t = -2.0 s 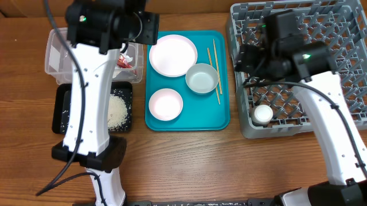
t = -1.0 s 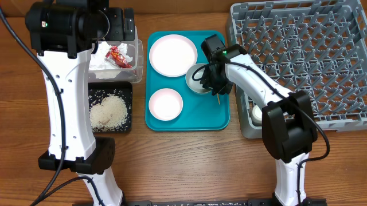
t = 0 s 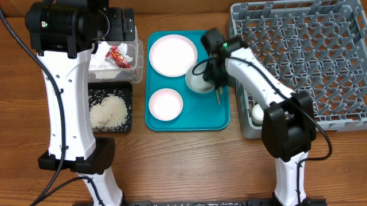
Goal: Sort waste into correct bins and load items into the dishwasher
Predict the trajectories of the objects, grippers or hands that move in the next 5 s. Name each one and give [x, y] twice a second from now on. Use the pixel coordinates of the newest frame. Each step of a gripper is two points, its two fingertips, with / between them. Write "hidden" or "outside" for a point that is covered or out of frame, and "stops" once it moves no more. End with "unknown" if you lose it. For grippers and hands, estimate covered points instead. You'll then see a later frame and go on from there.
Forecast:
grey-white bowl: [201, 78] hidden hidden [269, 17] [264, 16] [258, 14] [261, 16] [262, 18] [252, 29] [247, 38] [247, 38]
robot's right gripper: [219, 79]/[219, 79] [278, 7]/[278, 7] [285, 12]/[285, 12] [278, 16]/[278, 16] [275, 16]/[275, 16] [261, 17]/[261, 17] [271, 14]/[271, 14] [269, 18]/[270, 18] [242, 27]/[254, 19] [214, 49]/[239, 35] [179, 93]/[195, 92]

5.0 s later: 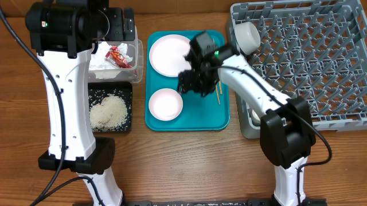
small pink bowl: [166, 104] [168, 104] [193, 93] [277, 39] [282, 38] [277, 49] [271, 58] [263, 66] [256, 74] [254, 76] [254, 77]
robot's right gripper: [179, 93]/[195, 92] [183, 104]/[188, 105] [209, 97]/[210, 97] [312, 47]/[312, 47] [286, 46]/[286, 46] [284, 51]/[284, 51] [283, 60]/[283, 60] [261, 65]/[269, 63] [233, 53]/[257, 51] [183, 49]/[205, 53] [185, 71]/[200, 77]

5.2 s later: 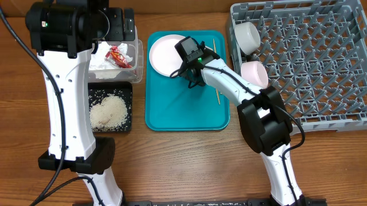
pink plate: [173, 55] [173, 67] [189, 52] [247, 25] hidden hidden hidden [285, 42] stops
robot's right gripper: [186, 71]/[198, 76] [193, 79]/[194, 79] [213, 64]/[213, 64] [302, 0]/[302, 0] [317, 22]/[317, 22] [303, 33]/[308, 32] [282, 34]/[314, 32] [220, 25]/[248, 22] [197, 78]/[223, 72] [197, 72]/[215, 66] [199, 78]/[214, 73]

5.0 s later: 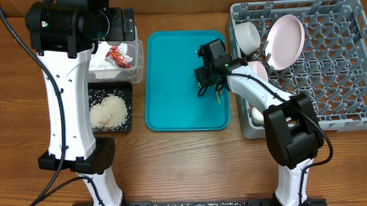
wooden chopstick: [213, 76] [212, 76] [212, 63] [212, 46] [286, 57] hidden [275, 100] [275, 100] hidden hidden hidden
robot's right gripper: [199, 78]/[214, 73] [206, 88]/[217, 84] [216, 96]/[216, 96] [218, 66]/[218, 66] [284, 83]/[284, 83] [287, 106]/[287, 106] [278, 104]/[300, 100] [225, 41]/[250, 36] [197, 77]/[223, 72] [197, 67]/[215, 62] [205, 75]/[221, 70]

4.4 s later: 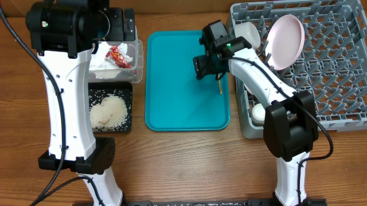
wooden chopstick: [217, 66] [217, 67] [216, 67] [220, 50] [223, 33] [267, 46] [280, 71] [287, 98] [288, 104] stops
robot's right gripper: [197, 69]/[215, 65] [203, 74]/[220, 69] [212, 79]/[218, 77] [217, 88]/[217, 88] [230, 53]/[230, 53] [268, 59]/[268, 59] [290, 107]/[290, 107] [276, 111]/[299, 110] [265, 73]/[297, 72] [254, 61]/[285, 62] [309, 60]/[357, 55]

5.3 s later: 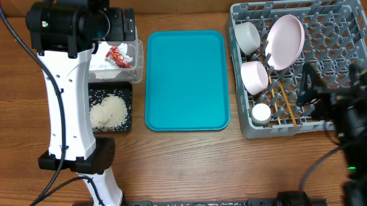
robot's left gripper: [92, 27]/[130, 26] [92, 27]/[130, 26] [92, 27]/[130, 26] [92, 27]/[130, 26] [92, 27]/[130, 26] [81, 12]/[124, 12] [86, 91]/[121, 90] [93, 115]/[125, 114] [98, 122]/[129, 121] stops
robot's right gripper: [305, 68]/[349, 68] [277, 107]/[311, 106] [274, 112]/[306, 111] [270, 115]/[300, 115] stops

